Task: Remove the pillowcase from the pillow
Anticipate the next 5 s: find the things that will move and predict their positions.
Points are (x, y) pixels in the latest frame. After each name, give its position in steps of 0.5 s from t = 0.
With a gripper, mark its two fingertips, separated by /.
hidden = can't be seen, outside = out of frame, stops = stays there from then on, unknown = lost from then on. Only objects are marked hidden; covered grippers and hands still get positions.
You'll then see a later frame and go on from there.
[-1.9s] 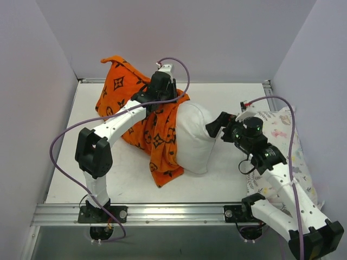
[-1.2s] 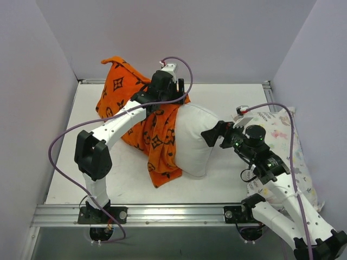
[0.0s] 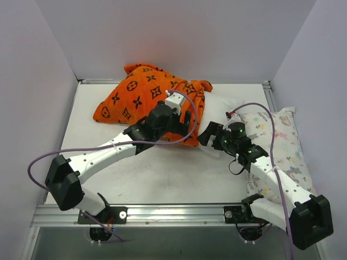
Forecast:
orange patterned pillowcase: (152, 103) (152, 103) (150, 102) (148, 102) (151, 106) (152, 109) (150, 109) (147, 109) (133, 115) (132, 120) (137, 114)
plain white pillow: (182, 112) (182, 112) (180, 111) (187, 112) (194, 114) (195, 114) (195, 114) (191, 116) (179, 127) (174, 132) (179, 126)
robot's left gripper: (173, 116)/(191, 123) (186, 112)/(204, 120) (187, 114)/(189, 114) (140, 104)/(140, 104) (131, 112)/(144, 108) (135, 130)/(154, 127) (150, 135)/(167, 136) (158, 125)/(159, 125) (150, 104)/(150, 104) (167, 101)/(167, 101) (171, 95)/(173, 95)
robot's right gripper: (198, 137)/(213, 141) (204, 129)/(220, 133) (205, 131)/(205, 131) (218, 122)/(219, 123) (226, 122)/(227, 123) (227, 120)/(228, 120) (226, 120)/(227, 121) (223, 122)/(224, 122) (214, 124)/(215, 124) (213, 124)/(217, 126) (221, 98)/(237, 106)

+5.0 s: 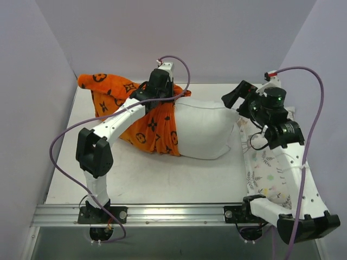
orange patterned pillowcase: (138, 114) (141, 111) (138, 114) (136, 113) (146, 108) (148, 108) (128, 113) (86, 123) (89, 123) (99, 122) (107, 124)
plain white pillow: (179, 125) (179, 125) (175, 122) (178, 119) (178, 119) (179, 119) (169, 121) (136, 127) (138, 125) (148, 122) (150, 119)
robot's left gripper: (171, 95)/(174, 95) (172, 94)/(178, 95) (170, 94)/(178, 94) (158, 86)/(179, 88) (146, 117)/(164, 120) (149, 112)/(149, 112) (100, 112)/(100, 112) (96, 124)/(96, 124) (109, 123)/(109, 123) (119, 121)/(119, 121) (124, 119)/(126, 119)
robot's right gripper: (222, 98)/(239, 105) (197, 139)/(215, 137) (198, 125)/(199, 125) (205, 122)/(206, 123) (207, 121)/(208, 121) (209, 119)/(211, 119) (226, 106)/(227, 107) (195, 120)/(208, 118) (146, 149)/(160, 133) (149, 140)/(161, 125) (160, 129)/(160, 129)

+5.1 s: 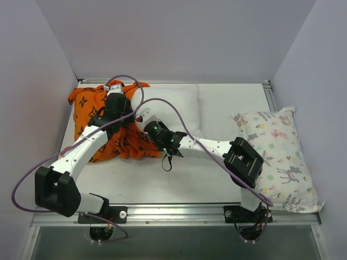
orange patterned pillowcase: (108, 125) (116, 126) (124, 123) (129, 127) (130, 133) (131, 135) (132, 141) (110, 143) (109, 147) (116, 147) (124, 146)
plain white pillow: (150, 118) (160, 116) (168, 120) (177, 122) (182, 128) (182, 141) (182, 145) (168, 139) (169, 137) (176, 137) (180, 133)
robot's left gripper: (122, 118)/(132, 116) (123, 130)/(142, 125) (125, 140)/(126, 140) (92, 131)/(92, 131) (90, 139)/(90, 139) (84, 112)/(100, 103) (134, 113)/(150, 113) (104, 107)/(104, 107) (101, 119)/(101, 119) (117, 118)/(117, 118) (112, 116)/(112, 116)
robot's right gripper: (161, 128)/(161, 128) (172, 122)/(172, 122) (174, 121)/(175, 121) (187, 111)/(187, 111) (197, 115)/(197, 115) (193, 154)/(194, 154) (185, 162)/(185, 162) (182, 160)/(182, 160) (184, 150)/(188, 149) (158, 146)/(174, 134) (174, 134)/(175, 133)

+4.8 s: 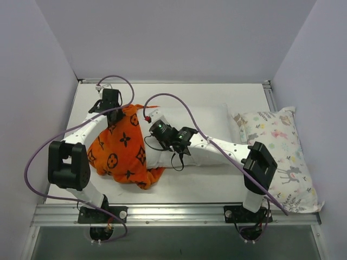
orange patterned pillowcase: (120, 147) (131, 143) (133, 141) (130, 138) (125, 139) (119, 139) (110, 141) (107, 138) (108, 139) (113, 138) (116, 140)
plain white pillow: (178, 136) (186, 125) (186, 122) (189, 119) (187, 121) (181, 129) (172, 133) (176, 129) (178, 115) (183, 103) (190, 106)
robot's left gripper: (118, 117)/(118, 117) (97, 120)/(97, 120) (109, 106)/(125, 101) (130, 144)/(149, 143) (132, 144)/(133, 144) (108, 141)/(108, 140) (103, 144)/(103, 144) (110, 138)/(110, 138) (113, 134)/(113, 134) (107, 127)/(112, 125) (92, 128)/(92, 128)
robot's right gripper: (166, 140)/(167, 139) (202, 119)/(202, 119) (190, 117)/(191, 117) (181, 109)/(182, 109) (179, 112)/(180, 112) (183, 103)/(183, 103) (164, 112)/(175, 107) (156, 159)/(163, 141) (162, 128)/(166, 121) (170, 108)/(170, 107) (184, 102)/(185, 102)

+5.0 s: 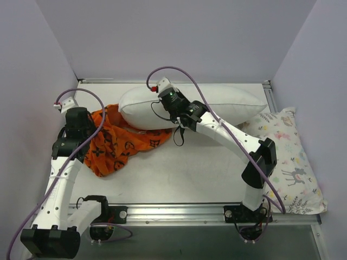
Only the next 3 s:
orange patterned pillowcase: (116, 140) (111, 141) (114, 139) (113, 140) (110, 141) stops
plain white pillow: (191, 106) (183, 103) (173, 91) (184, 118) (177, 127) stops
robot's left gripper: (92, 128)/(92, 128) (76, 130)/(76, 130) (88, 126)/(89, 126) (108, 130)/(115, 126) (110, 129)/(124, 123) (110, 129)/(126, 126) (112, 138)/(128, 136)
robot's right gripper: (184, 102)/(185, 102) (184, 91)/(184, 90) (182, 78)/(183, 78) (196, 101)/(196, 102) (196, 119)/(205, 125) (203, 127)/(220, 132) (211, 136)/(229, 140)

